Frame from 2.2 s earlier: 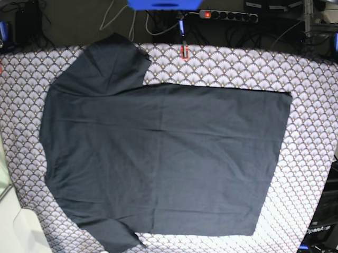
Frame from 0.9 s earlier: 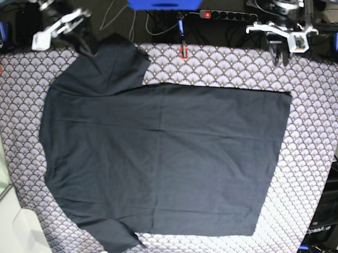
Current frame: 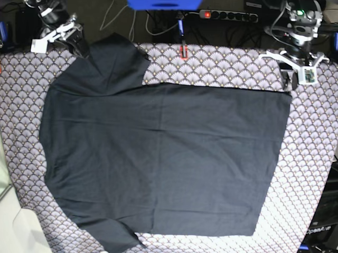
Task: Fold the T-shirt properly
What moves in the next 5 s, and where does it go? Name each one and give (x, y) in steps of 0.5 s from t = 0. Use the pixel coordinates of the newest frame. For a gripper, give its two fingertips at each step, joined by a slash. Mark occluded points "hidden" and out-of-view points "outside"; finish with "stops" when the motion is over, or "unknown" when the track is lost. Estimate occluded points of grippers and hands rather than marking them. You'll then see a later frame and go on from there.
dark grey T-shirt: (155, 150) (155, 150) (155, 150) (155, 150) (155, 150) (155, 150) (155, 150) (155, 150) (155, 150) (155, 155) (155, 161)
robot's left gripper: (290, 89)/(283, 89) (292, 89)/(285, 89) (292, 89)/(285, 89) (293, 94)/(285, 94) (299, 95)/(285, 96) (298, 96)/(282, 101) (293, 94)/(278, 101) (289, 103)/(277, 109) (283, 103)/(282, 104) (283, 109)/(282, 109) (284, 134)/(283, 135)
robot's right gripper: (86, 56)/(82, 56) (82, 55)/(77, 54) (87, 53)/(82, 52) (89, 55)/(87, 55) (92, 57)/(91, 57) (89, 57)/(89, 57) (87, 57)/(87, 57) (86, 57)/(86, 57) (86, 57)/(85, 57) (84, 82)/(84, 82) (63, 124)/(63, 124)

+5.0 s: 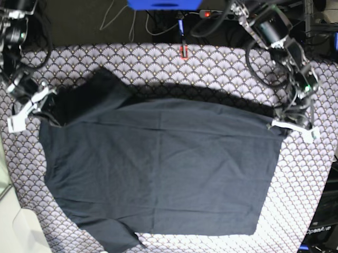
dark grey T-shirt: (155, 161) (154, 167) (153, 172) stops
robot's left gripper: (284, 134)/(283, 135) (275, 154)/(274, 154) (262, 171)/(261, 172) (279, 173)/(278, 173) (272, 161)/(272, 162) (272, 153)/(271, 154) (272, 152)/(271, 152) (270, 149)/(269, 149) (268, 149)/(268, 150) (268, 149)/(267, 150) (266, 149)/(265, 149)
robot's right gripper: (63, 124)/(63, 124) (60, 148)/(60, 148) (65, 166)/(64, 166) (58, 172)/(57, 172) (73, 147)/(72, 147) (80, 141)/(73, 141) (89, 136)/(82, 136) (91, 132)/(90, 132) (85, 130)/(78, 131) (78, 131)/(69, 133) (77, 124)/(68, 125)

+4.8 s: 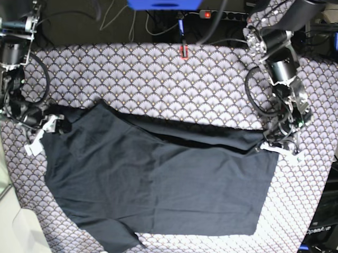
robot's left gripper: (266, 149)/(265, 149) (266, 148)/(265, 148) (266, 147)/(265, 147) (268, 146)/(267, 146) (271, 157)/(270, 158) (272, 161)/(271, 162) (276, 173)/(276, 174) (279, 175)/(279, 175) (280, 173)/(276, 176) (290, 167)/(281, 172) (290, 131)/(274, 137)
robot's right gripper: (70, 129)/(61, 130) (80, 127)/(71, 127) (75, 135)/(75, 135) (71, 147)/(70, 147) (68, 169)/(67, 169) (78, 190)/(77, 190) (79, 200)/(79, 200) (72, 200)/(72, 200) (73, 192)/(72, 192) (70, 179)/(65, 176) (49, 148)/(43, 147)

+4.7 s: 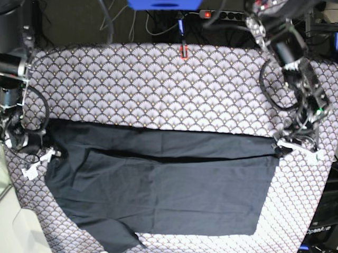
robot's left gripper: (292, 150)/(277, 157) (285, 132)/(269, 138) (283, 135)/(268, 141) (284, 133)/(270, 140) (283, 133)/(270, 140) (283, 140)/(269, 147) (283, 147)/(269, 154) (289, 145)/(273, 151) (280, 146)/(265, 153) (277, 146)/(268, 150) (273, 142)/(272, 142)
robot's right gripper: (67, 158)/(62, 156) (57, 140)/(51, 140) (60, 127)/(53, 127) (55, 128)/(49, 127) (52, 131)/(46, 130) (57, 127)/(51, 127) (63, 129)/(57, 129) (63, 129)/(57, 129) (63, 129)/(57, 128) (61, 127)/(58, 127) (61, 124)/(61, 124)

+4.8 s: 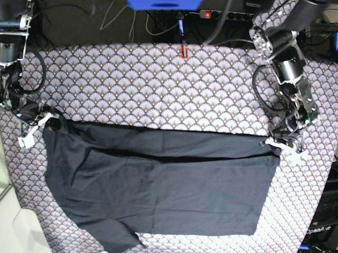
dark grey T-shirt: (154, 179) (157, 167) (161, 155) (163, 153) (164, 151) stops
robot's left gripper: (271, 147)/(271, 147) (281, 140)/(280, 140) (286, 115)/(285, 115) (286, 105)/(286, 105) (286, 105)/(286, 105) (284, 102)/(283, 103) stops
robot's right gripper: (60, 127)/(60, 126) (65, 117)/(64, 117) (54, 91)/(53, 91) (49, 80)/(48, 80) (48, 87)/(45, 88) (45, 90)/(35, 90) (41, 94)/(30, 93) (48, 97)/(37, 97) (56, 100)/(45, 100) (57, 98)/(46, 98) (58, 98)/(52, 98)

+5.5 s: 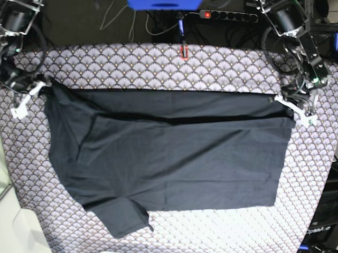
dark grey T-shirt: (164, 150) (162, 137) (163, 131) stops
robot's left gripper: (282, 104)/(281, 104) (286, 84)/(285, 84) (290, 85)/(289, 85) (299, 84)/(283, 85) (299, 88)/(283, 87) (287, 83)/(287, 83) (292, 89)/(292, 89) (295, 80)/(287, 78) (293, 85)/(280, 82) (277, 83)/(277, 83) (276, 90)/(276, 90)
robot's right gripper: (53, 93)/(53, 93) (47, 76)/(46, 76) (47, 70)/(47, 70) (51, 71)/(45, 71) (51, 71)/(44, 71) (51, 72)/(44, 72) (51, 72)/(44, 73) stops

